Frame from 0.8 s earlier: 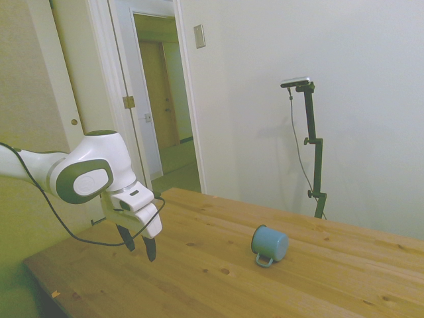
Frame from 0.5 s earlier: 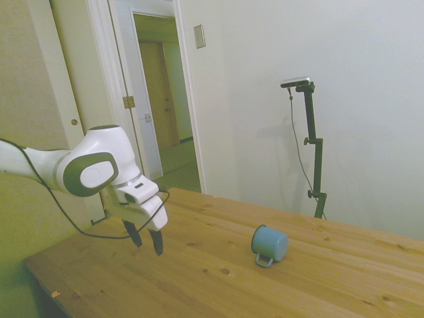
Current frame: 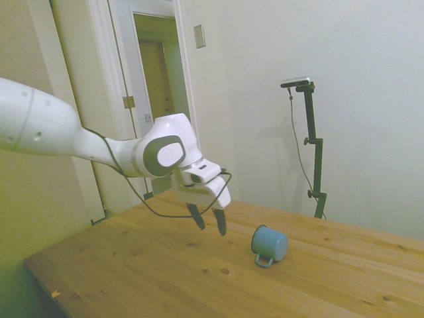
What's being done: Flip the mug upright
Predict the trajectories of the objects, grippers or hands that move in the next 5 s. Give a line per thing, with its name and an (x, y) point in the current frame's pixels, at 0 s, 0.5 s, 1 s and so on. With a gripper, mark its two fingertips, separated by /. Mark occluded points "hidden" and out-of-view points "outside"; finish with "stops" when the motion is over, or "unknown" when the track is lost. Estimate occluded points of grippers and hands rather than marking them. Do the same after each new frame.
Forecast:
blue enamel mug: (270, 244) (270, 244) (270, 244) (270, 244) (270, 244) (270, 244) (270, 244) (275, 246) (280, 248) (284, 247) (271, 241)
gripper: (223, 232)/(205, 227) (250, 223)/(230, 222) (261, 217)/(244, 219) (262, 219)/(248, 225) (266, 222)/(254, 230) (277, 225)/(265, 235) (281, 225)/(269, 235) (280, 228)/(271, 236) (276, 233)/(271, 238) (277, 233)/(277, 234) (278, 212)/(278, 212)

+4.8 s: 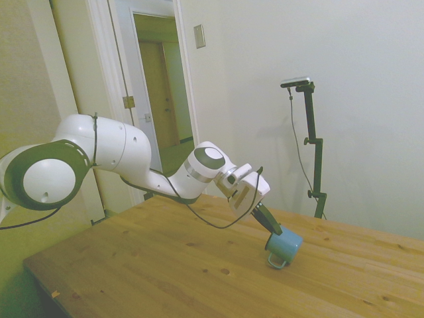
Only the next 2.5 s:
blue enamel mug: (284, 244) (253, 235) (222, 225) (205, 224) (204, 231) (201, 232)
gripper: (278, 229)/(278, 229) (255, 193)/(255, 193) (222, 205)/(222, 205) (213, 222)/(213, 222) (212, 229)/(212, 229) (209, 228)/(209, 228)

